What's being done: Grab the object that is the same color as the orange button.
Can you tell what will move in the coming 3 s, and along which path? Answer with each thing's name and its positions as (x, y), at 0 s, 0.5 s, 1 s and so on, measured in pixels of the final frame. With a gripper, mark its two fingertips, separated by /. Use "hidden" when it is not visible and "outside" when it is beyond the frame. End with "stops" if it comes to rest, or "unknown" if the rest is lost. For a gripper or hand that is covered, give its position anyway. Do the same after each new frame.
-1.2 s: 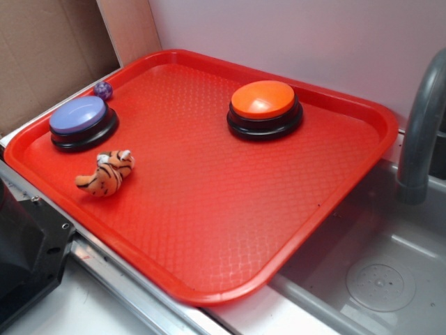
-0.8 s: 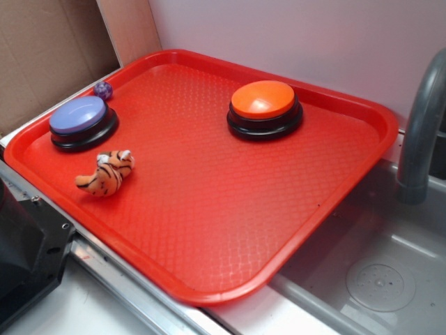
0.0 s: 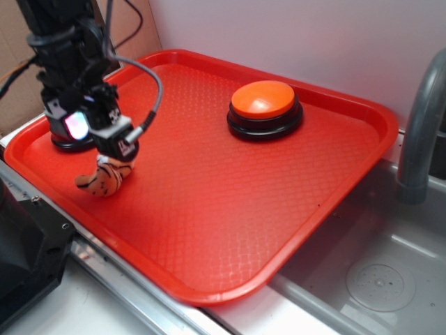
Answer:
orange striped plush tiger: (108, 174) (116, 174) (124, 175) (130, 175) (130, 176) (131, 177) (132, 179)
robot's right gripper: (87, 139)/(125, 154) (89, 177)/(123, 192) (113, 180)/(135, 195) (106, 111)/(117, 118) (91, 130)/(114, 135) (121, 177)/(160, 186) (125, 182)/(163, 193)

